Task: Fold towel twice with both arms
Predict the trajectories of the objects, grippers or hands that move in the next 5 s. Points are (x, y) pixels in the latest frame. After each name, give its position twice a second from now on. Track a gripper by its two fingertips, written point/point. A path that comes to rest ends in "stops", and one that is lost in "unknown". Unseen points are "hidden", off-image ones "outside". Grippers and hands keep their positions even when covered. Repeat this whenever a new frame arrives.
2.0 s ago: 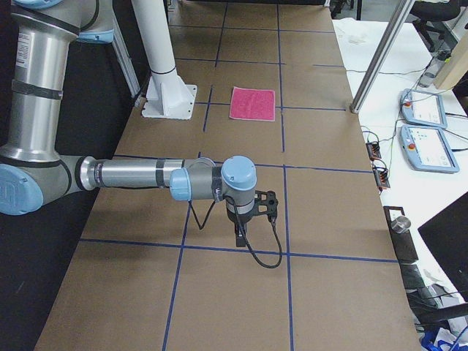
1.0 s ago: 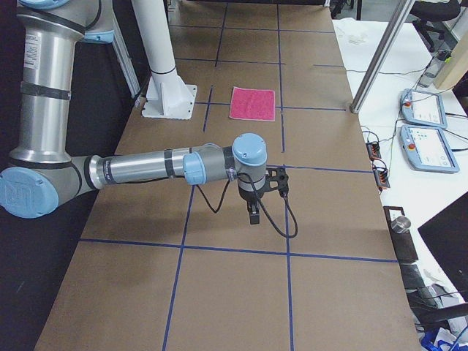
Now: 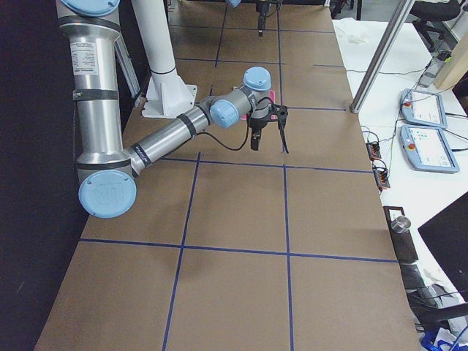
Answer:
right gripper: (254, 151)/(254, 148) (245, 137)/(244, 135) (235, 124)/(234, 121) (231, 120)/(231, 117) (230, 119)/(230, 116) (229, 119)/(229, 116) (227, 119)/(229, 116) (227, 119)/(230, 117) (229, 119)/(230, 118) (229, 117)/(231, 116) (229, 111)/(231, 111)
left gripper: (260, 37)/(260, 34) (247, 54)/(247, 52) (233, 71)/(233, 69) (230, 82)/(230, 80) (231, 88)/(231, 86) (232, 88)/(231, 86) (232, 88)/(231, 86) (233, 88)/(232, 86) (233, 87)/(232, 86) (233, 86)/(233, 85) (234, 81)/(233, 81)

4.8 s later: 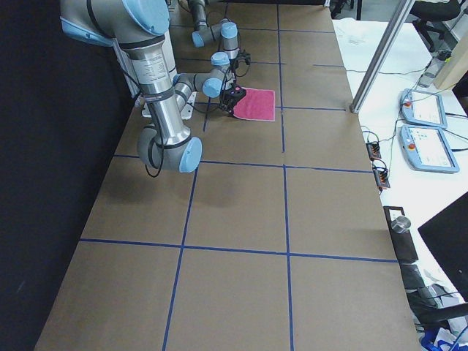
right gripper: (230, 115)/(231, 114) (228, 105)/(229, 104) (229, 101)/(231, 100) (238, 110)/(239, 109) (247, 115)/(249, 114) (257, 119)/(259, 118) (267, 123)/(269, 121) (275, 134)/(277, 131) (282, 146)/(282, 143) (284, 152)/(285, 149) (284, 154)/(286, 151)
left gripper: (233, 85)/(233, 84) (234, 74)/(233, 74) (238, 70)/(237, 69) (246, 77)/(246, 76) (253, 79)/(252, 78) (259, 79)/(258, 77) (265, 79)/(264, 77) (257, 84)/(256, 82) (247, 89)/(246, 87) stops

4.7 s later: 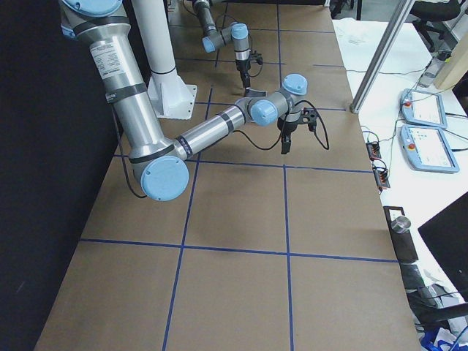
pink and grey towel: (254, 106) (254, 106) (254, 106) (254, 107) (254, 109) (254, 112) (254, 113) stops
right gripper: (284, 154)/(286, 151) (284, 154)/(286, 151) (284, 154)/(285, 151) (283, 155)/(285, 152) (282, 158)/(283, 155) (280, 161)/(281, 158) (281, 163)/(282, 160) (283, 164)/(284, 161) (285, 166)/(286, 163) (274, 186)/(275, 183) (256, 217)/(257, 213)
left gripper: (248, 91)/(246, 88) (248, 91)/(247, 89) (249, 91)/(248, 90) (250, 94)/(249, 93) (252, 100)/(251, 99) (254, 106)/(253, 105) (257, 106)/(257, 105) (262, 102)/(261, 101) (266, 98)/(266, 96) (270, 74)/(270, 71) (273, 38)/(273, 36)

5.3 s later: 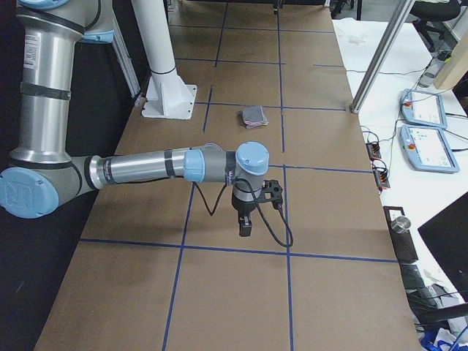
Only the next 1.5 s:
right gripper: (245, 237)/(245, 233) (242, 239)/(242, 235) (239, 240)/(239, 237) (235, 242)/(236, 238)

